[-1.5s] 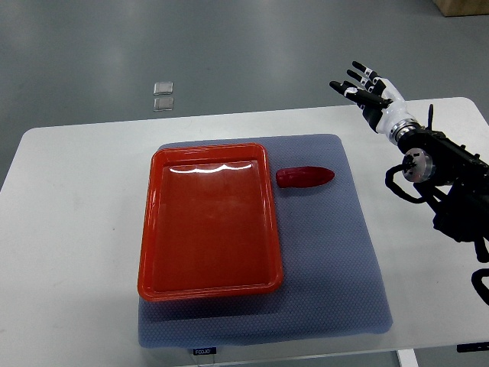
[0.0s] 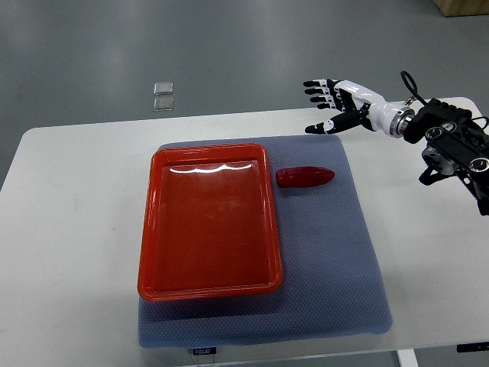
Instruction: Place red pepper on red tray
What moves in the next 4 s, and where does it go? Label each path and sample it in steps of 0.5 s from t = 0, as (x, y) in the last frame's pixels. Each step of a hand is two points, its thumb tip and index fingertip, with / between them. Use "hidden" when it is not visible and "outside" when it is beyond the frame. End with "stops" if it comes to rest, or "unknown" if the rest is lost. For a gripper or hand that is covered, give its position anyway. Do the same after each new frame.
red pepper: (305, 177) (305, 177) (305, 177) (304, 178) (303, 174) (264, 149) (203, 185) (209, 209) (205, 205)
white and black robot hand: (307, 130)/(305, 84) (308, 163)/(292, 121) (309, 196)/(280, 157) (309, 186)/(287, 166) (310, 182)/(292, 164) (272, 158)/(253, 139) (214, 193)/(189, 177) (221, 215)/(191, 196) (220, 144)/(199, 101)

